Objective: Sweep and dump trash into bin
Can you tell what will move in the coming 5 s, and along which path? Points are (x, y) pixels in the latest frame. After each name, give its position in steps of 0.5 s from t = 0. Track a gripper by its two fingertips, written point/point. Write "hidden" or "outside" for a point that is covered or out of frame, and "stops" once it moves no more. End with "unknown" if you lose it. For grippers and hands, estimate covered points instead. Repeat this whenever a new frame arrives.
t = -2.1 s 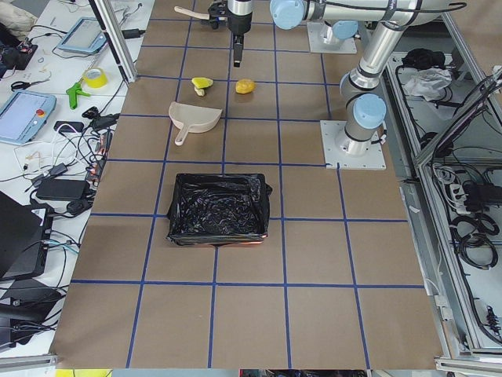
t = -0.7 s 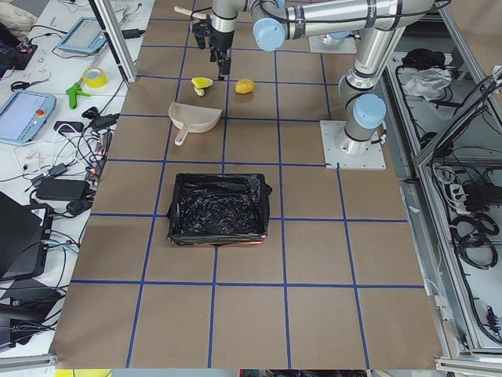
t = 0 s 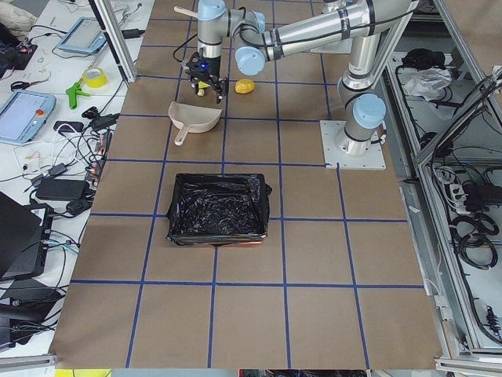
beige hand brush: (205, 18) (205, 18) (205, 18) (205, 18) (204, 18) (202, 20) (200, 21) (198, 25) (196, 37) (196, 49) (196, 60)
robot's left gripper: (218, 103)/(197, 95) (204, 115)/(183, 109) (187, 126)/(166, 120) (187, 132)/(166, 126) (190, 137)/(170, 132) (184, 136)/(174, 134) (181, 133)/(173, 131) (185, 124)/(177, 122) (190, 124)/(182, 122) (190, 127)/(182, 126) (190, 128)/(182, 126)
robot's right gripper: outside (188, 1)/outside (183, 10)/(189, 4) (184, 16)/(189, 9) (185, 17)/(188, 12) (185, 16)/(187, 14) (183, 13)/(184, 11) (178, 19)/(180, 17) (178, 30)/(180, 28) (179, 48)/(181, 45) (180, 60)/(183, 58)

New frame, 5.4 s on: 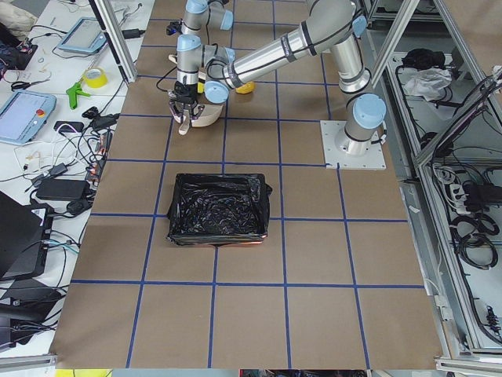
beige hand brush: (196, 70) (196, 75) (197, 81) (195, 78) (191, 68) (182, 68) (175, 71) (172, 76) (175, 83) (181, 87) (191, 76)
yellow sponge piece: (200, 86) hidden hidden hidden hidden hidden hidden hidden hidden (185, 109) (185, 108)
robot's right gripper: (179, 68)/(182, 66) (179, 77)/(182, 75) (181, 81)/(185, 78) (183, 79)/(186, 76) (177, 65)/(179, 62) (164, 62)/(166, 59) (154, 65)/(156, 62) (153, 68)/(155, 66) (155, 75)/(158, 73) (160, 82)/(163, 80) (171, 75)/(174, 72)

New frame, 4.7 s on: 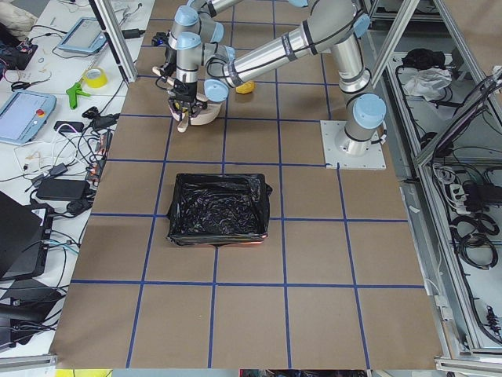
beige dustpan: (196, 113) (197, 111) (205, 111) (218, 111) (231, 110) (236, 110) stops
beige hand brush: (184, 89) (196, 66) (213, 53) (233, 47) (246, 48) (248, 55) (242, 65) (235, 74) (229, 80) stops
yellow sponge piece: (185, 109) (186, 107) (194, 107) (207, 108) (220, 106) (225, 105) stops
orange-yellow bread roll: (245, 86) (245, 86) hidden hidden (245, 86) (245, 86) (244, 88) (242, 93) (239, 99) (241, 99) (244, 97)
robot's left gripper: (189, 125)/(181, 123) (189, 123)/(182, 122) (195, 123)/(188, 122) (214, 125)/(207, 123) (229, 123)/(221, 122) (235, 124)/(228, 122) stops
robot's right gripper: (164, 81)/(167, 79) (179, 67)/(182, 64) (204, 51)/(207, 49) (224, 44)/(226, 42) (233, 46)/(236, 43) (234, 49)/(236, 47) (223, 55)/(226, 53) (217, 67)/(219, 64) (211, 72)/(214, 69) (210, 78)/(213, 76) (213, 81)/(216, 78)

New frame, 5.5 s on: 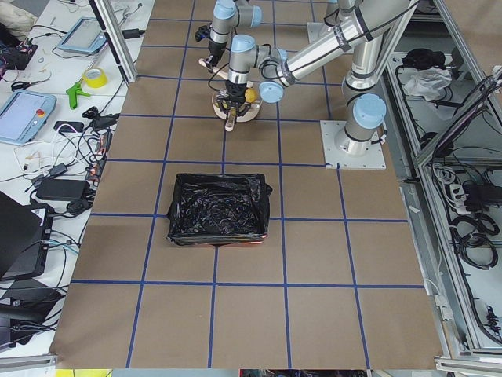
beige hand brush: (227, 78) (230, 70) (233, 69) (235, 68) (236, 71) (236, 75) (236, 78) (236, 78) (236, 76) (235, 70) (230, 59)
orange-yellow bread roll: (247, 96) (259, 93) (256, 93) (252, 94) (249, 96) (248, 98) (248, 99) (249, 98) (249, 98) (247, 96) (249, 93)
robot's right gripper: (210, 72)/(213, 69) (212, 64)/(214, 60) (212, 63)/(215, 60) (216, 64)/(218, 61) (218, 65)/(221, 62) (219, 69)/(222, 67) (219, 76)/(222, 73) (219, 77)/(223, 75) (218, 72)/(221, 69) (218, 68)/(220, 65) (213, 55)/(214, 52)

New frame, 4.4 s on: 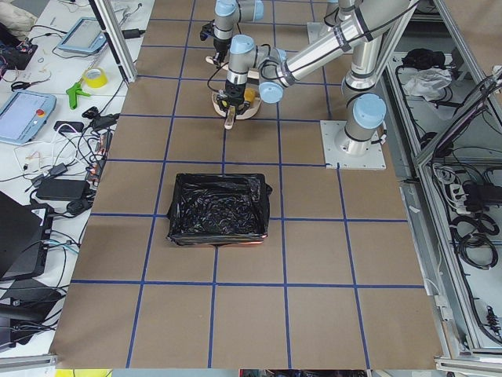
beige dustpan: (236, 107) (237, 105) (237, 100) (230, 95) (218, 89) (205, 84) (202, 94) (212, 120) (224, 147) (230, 176) (232, 206)
beige hand brush: (235, 71) (230, 61) (225, 38) (219, 25) (212, 21) (206, 16) stops
yellow sponge piece: (226, 104) (227, 102) (227, 97) (220, 92) (206, 88) (191, 84) (189, 95) (197, 121) (206, 149) (213, 175) (217, 201)
curved croissant piece: hidden hidden hidden hidden hidden (199, 78) (196, 88) hidden hidden hidden hidden
orange-yellow bread roll: (246, 96) (249, 94) (249, 88) (244, 83) (233, 81) (223, 78) (221, 88) (232, 117) (244, 147) (247, 175) (246, 203)
robot's left gripper: (234, 121)/(227, 120) (236, 120)/(229, 119) (239, 116)/(232, 115) (234, 111)/(227, 110) (222, 107)/(215, 106) (210, 109)/(202, 109) (211, 121)/(202, 121) (223, 149)/(214, 149) (230, 180)/(220, 180) (225, 217)/(215, 216) (216, 246)/(206, 243)
robot's right gripper: (218, 69)/(220, 65) (214, 58)/(216, 55) (205, 36)/(207, 33) (200, 21)/(201, 18) (192, 17)/(192, 14) (187, 17)/(188, 14) (187, 18)/(187, 16) (187, 20)/(188, 17) (188, 21)/(189, 16) (188, 13)/(191, 4) (198, 2)/outside

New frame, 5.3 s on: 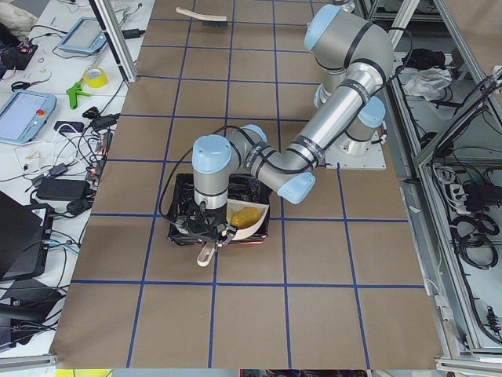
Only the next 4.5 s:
beige dustpan: (233, 221) (233, 224) (233, 226) (228, 223) (219, 216) (211, 207) (210, 192) (208, 177) (207, 143) (206, 109)
yellow sponge piece: (220, 215) (220, 212) (221, 209) (216, 205) (206, 200) (201, 199) (209, 206) (216, 214) stops
curved croissant piece: (224, 214) (226, 214) (227, 215) (223, 212) (214, 206) (208, 200) (210, 198) (213, 196) stops
orange-yellow bread roll: (246, 218) (243, 207) (240, 197) (239, 192) stops
robot's left gripper: (216, 250)/(206, 247) (210, 238)/(200, 235) (209, 240)/(199, 237) (202, 238)/(194, 234) (189, 227)/(180, 224) (185, 204)/(175, 202) (188, 196)/(178, 194) (177, 175)/(169, 171) (187, 139)/(178, 135) (191, 118)/(182, 115)

